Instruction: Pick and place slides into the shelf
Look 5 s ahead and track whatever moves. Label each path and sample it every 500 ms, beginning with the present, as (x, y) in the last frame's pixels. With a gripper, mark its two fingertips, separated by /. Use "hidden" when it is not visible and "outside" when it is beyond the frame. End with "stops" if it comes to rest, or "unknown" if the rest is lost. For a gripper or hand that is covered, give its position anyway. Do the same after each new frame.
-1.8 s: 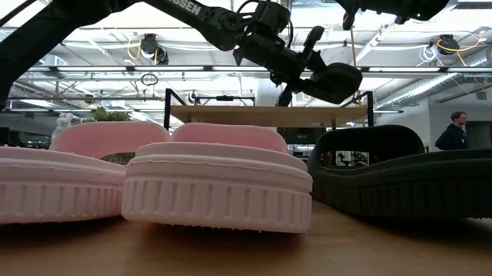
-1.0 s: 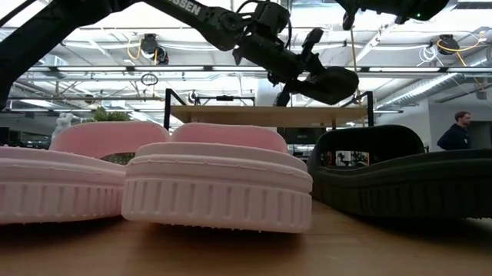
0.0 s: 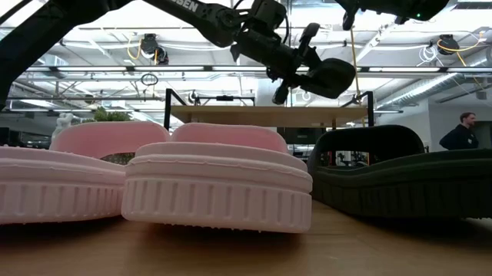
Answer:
black slide sandal: (327, 78) (326, 84) (327, 87) (323, 91) (317, 96) (313, 100) stops
robot's left gripper: (328, 85)/(332, 76) (326, 89)/(334, 72) (325, 94)/(334, 77) (320, 100)/(331, 84) (300, 106)/(313, 91) (293, 103)/(306, 90) (270, 87)/(284, 76) (281, 91)/(295, 79) (290, 100)/(304, 87) (290, 102)/(304, 90) (291, 108)/(305, 96)

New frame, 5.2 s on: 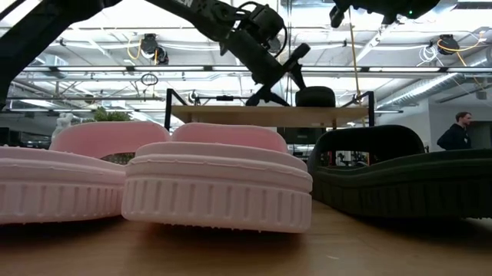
black slide sandal: (315, 100) (327, 97) (327, 98) (327, 98) (327, 98) (327, 98) (327, 98) (328, 98) (333, 97) stops
robot's left gripper: (297, 111)/(310, 97) (306, 105)/(317, 90) (301, 107)/(313, 93) (302, 102)/(313, 87) (287, 94)/(298, 81) (283, 97)/(292, 88) (294, 99)/(294, 99) (299, 105)/(299, 105) (305, 101)/(305, 101) stops

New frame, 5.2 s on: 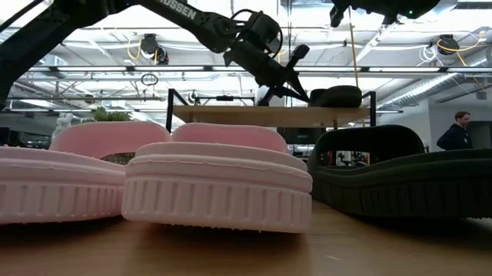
robot's left gripper: (310, 100)/(310, 100) (301, 105)/(301, 105) (307, 101)/(307, 101) (312, 95)/(312, 95) (313, 95)/(313, 95) (314, 95)/(314, 95) (314, 98)/(314, 98) (313, 98)/(313, 98) (255, 29)/(255, 29) (192, 5)/(192, 5) outside

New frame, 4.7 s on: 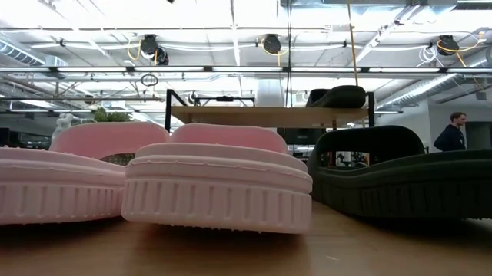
robot's left gripper: (174, 3)/(174, 3) outside outside outside outside outside outside outside stops
robot's right gripper: outside outside outside (437, 6)/(435, 27) (434, 43)/(437, 59) (421, 73)/(425, 93) (392, 68)/(396, 80) (400, 65)/(401, 78) (416, 72)/(415, 85) (385, 115)/(385, 124) (363, 104)/(365, 116)

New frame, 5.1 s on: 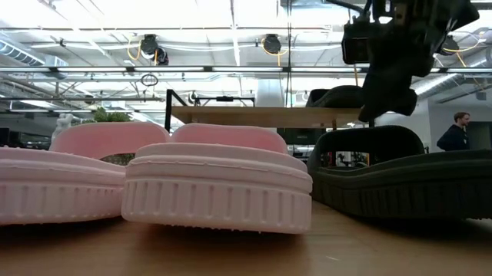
robot's right gripper: (362, 102)/(364, 116) (372, 93)/(371, 119) (373, 99)/(372, 130) (378, 81)/(374, 116) (368, 96)/(366, 125) (395, 48)/(388, 90) outside/(357, 1) (437, 85)/(423, 99) (410, 98)/(401, 105) (407, 102)/(399, 110) (405, 139)/(400, 141)

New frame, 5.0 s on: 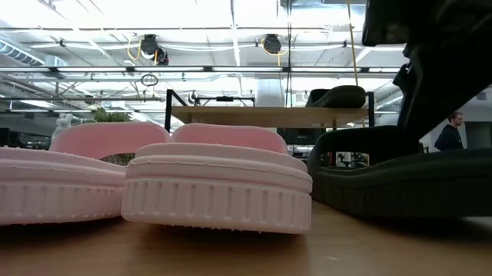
black slide sandal: (400, 175) (392, 176) (389, 180) (390, 179) (390, 178) (389, 176) (389, 178) (389, 174) (388, 170) (387, 158) (384, 143)
robot's right gripper: (405, 139)/(400, 141) (366, 128)/(365, 131) (368, 132)/(366, 137) (378, 122)/(373, 129) (386, 133)/(381, 137) (371, 128)/(368, 132) (370, 124)/(367, 128) (373, 129)/(370, 131) (366, 150)/(365, 150) (356, 145)/(356, 144) (336, 138)/(336, 138)

